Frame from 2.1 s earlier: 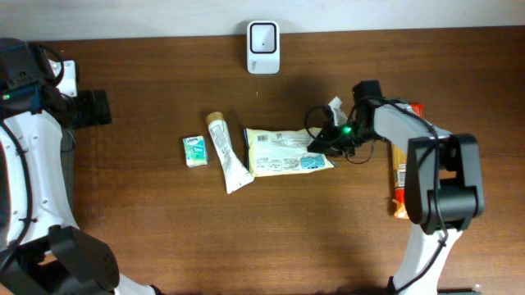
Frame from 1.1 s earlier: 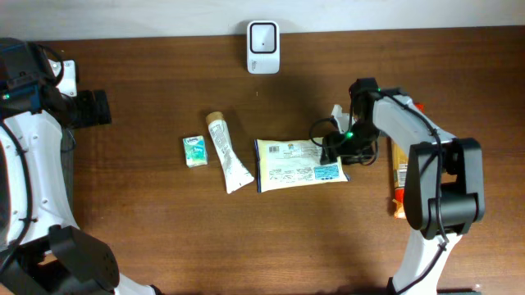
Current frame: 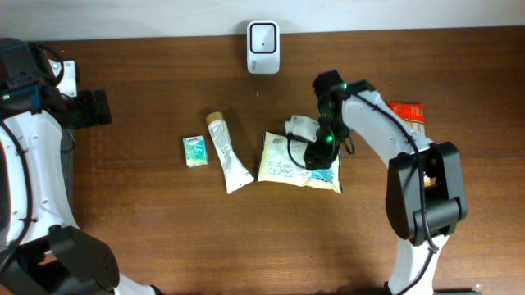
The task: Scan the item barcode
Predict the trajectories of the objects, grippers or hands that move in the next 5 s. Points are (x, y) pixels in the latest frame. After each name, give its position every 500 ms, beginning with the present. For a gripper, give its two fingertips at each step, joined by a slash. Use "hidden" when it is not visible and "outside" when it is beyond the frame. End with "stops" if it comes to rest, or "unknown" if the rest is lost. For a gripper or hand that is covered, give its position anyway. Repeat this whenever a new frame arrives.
pale yellow snack bag: (300, 163) (300, 163) (293, 162) (286, 146) (292, 124) hidden (312, 46) (354, 77) (396, 107) (395, 118) (365, 116)
robot's right gripper: (308, 168)/(315, 147) (336, 128)/(353, 130) (289, 159)/(307, 162) (299, 152)/(299, 152) (298, 82)/(298, 82) (305, 8)/(305, 8) (286, 25)/(287, 25) (287, 24)/(287, 23) (392, 59)/(393, 59) (413, 115)/(435, 128) (290, 103)/(306, 101)

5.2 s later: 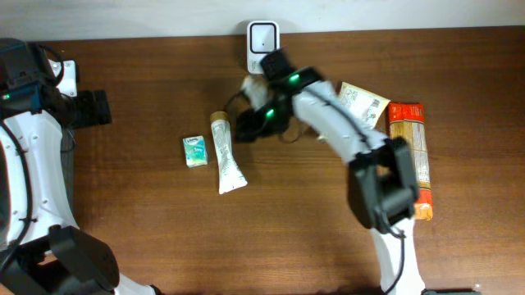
pale yellow snack bag: (353, 116) (353, 116) (353, 116) (353, 116) (353, 116) (353, 116) (381, 120) (409, 124) (420, 126) stops
white tube with gold cap: (226, 154) (246, 130) (268, 58) (276, 23) (282, 39) (271, 59) (319, 90) (367, 122) (386, 134) stops
orange spaghetti packet: (409, 161) (409, 161) (409, 161) (409, 161) (409, 161) (409, 161) (416, 164) (423, 167) stops
robot's right gripper: (234, 142)/(253, 136) (233, 162)/(233, 162) (275, 103)/(276, 102) (284, 26)/(284, 25) (292, 40)/(292, 40) (285, 67)/(285, 67) (318, 129)/(319, 129) (372, 138)/(397, 143) (246, 109)/(271, 104) (197, 145)/(210, 139) (205, 159)/(205, 159)

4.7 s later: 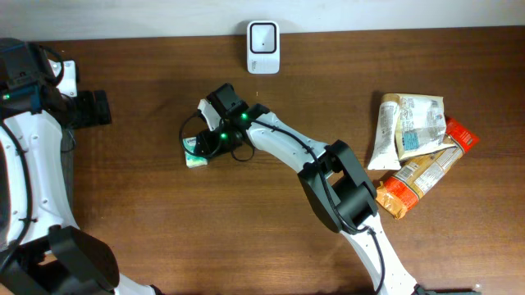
small teal tissue pack: (195, 152) (222, 154) (264, 139) (271, 126) (278, 112) (289, 90) (296, 70) (267, 16) (313, 82) (322, 95) (322, 95)
robot's right gripper: (195, 153)/(206, 149) (244, 145)/(244, 145) (267, 145)/(286, 140) (264, 146)/(264, 146) (288, 118)/(288, 118) (284, 98)/(284, 98) (310, 79)/(310, 79) (281, 22)/(281, 22) (274, 28)/(274, 28) (329, 45)/(338, 42) (323, 97)/(335, 98)

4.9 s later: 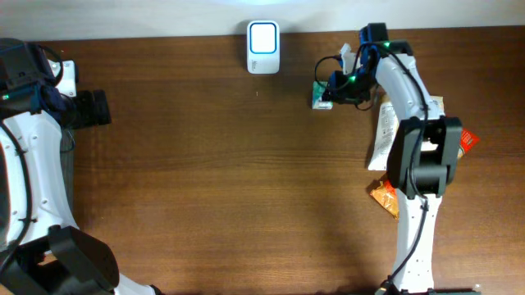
small teal tissue pack: (322, 95) (322, 96) (299, 66) (282, 52) (257, 16) hidden hidden hidden hidden (407, 129) (407, 129)
robot's right gripper: (323, 97)/(335, 99) (325, 99)/(326, 99) (305, 72)/(306, 72) (288, 60)/(288, 60) (266, 23)/(266, 22) (265, 30)/(265, 29) (273, 28)/(273, 28) (299, 43)/(299, 43) (418, 117)/(439, 122) (425, 76)/(479, 90) (466, 120)/outside

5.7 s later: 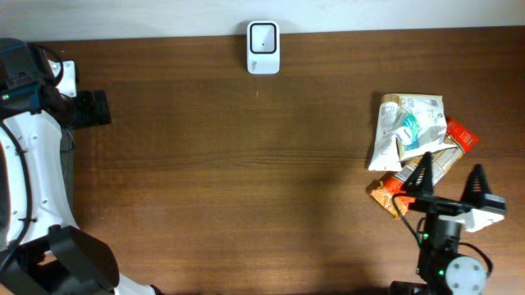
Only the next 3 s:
robot's left gripper: (60, 119)/(105, 111) (60, 119)/(105, 111) (60, 119)/(105, 111) (61, 131)/(110, 121) (111, 193)/(156, 188) (95, 194)/(142, 184) (96, 197)/(142, 187)
robot's right gripper: (430, 151)/(477, 163) (396, 172)/(435, 182) stops

